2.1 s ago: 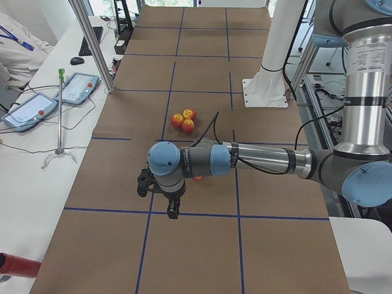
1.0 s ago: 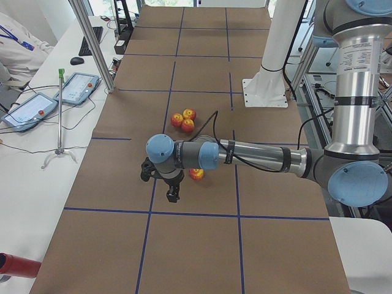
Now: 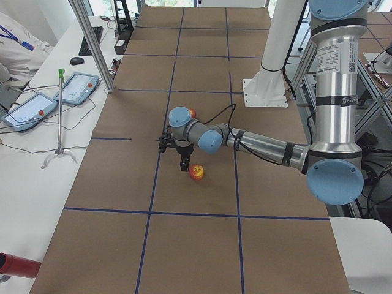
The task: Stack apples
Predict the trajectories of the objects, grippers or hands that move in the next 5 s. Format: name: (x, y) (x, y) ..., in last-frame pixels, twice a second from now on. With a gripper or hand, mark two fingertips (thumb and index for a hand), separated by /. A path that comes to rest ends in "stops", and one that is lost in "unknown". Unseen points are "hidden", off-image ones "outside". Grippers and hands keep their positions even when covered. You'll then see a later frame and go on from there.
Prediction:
red-yellow apple: (197, 173) (197, 173) (197, 173) (196, 168) (194, 161) (193, 155) (187, 131) (183, 113) stops
robot's left gripper: (186, 171)/(189, 155) (189, 177)/(191, 161) (195, 177)/(197, 162) (196, 180)/(198, 165) (196, 179)/(198, 165) (194, 168)/(196, 157) (184, 133)/(186, 123) (185, 118)/(187, 109) stops

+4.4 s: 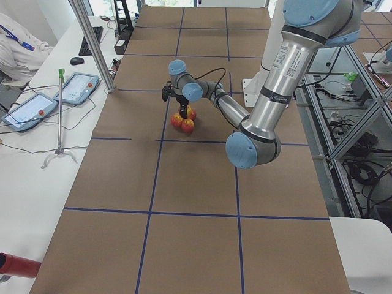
robot's left gripper: (185, 118)/(187, 109) (185, 118)/(187, 109) (185, 120)/(186, 110) (185, 120)/(187, 110) (185, 119)/(187, 107) (189, 111)/(190, 99) (184, 111)/(186, 98) (170, 138)/(178, 125) (163, 192)/(174, 174) (180, 211)/(189, 190) (183, 215)/(191, 195)

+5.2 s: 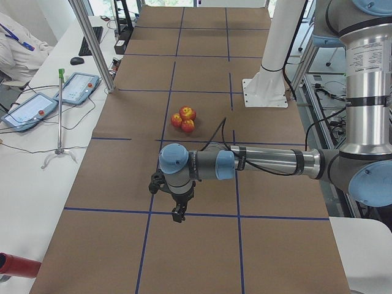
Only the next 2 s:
person's hand: outside outside (6, 18)/(11, 19) (10, 31)/(13, 36) (12, 42)/(15, 50)
robot's left gripper: (182, 218)/(191, 197) (181, 222)/(190, 201) (180, 217)/(188, 196) (180, 221)/(186, 197) (180, 218)/(184, 194)

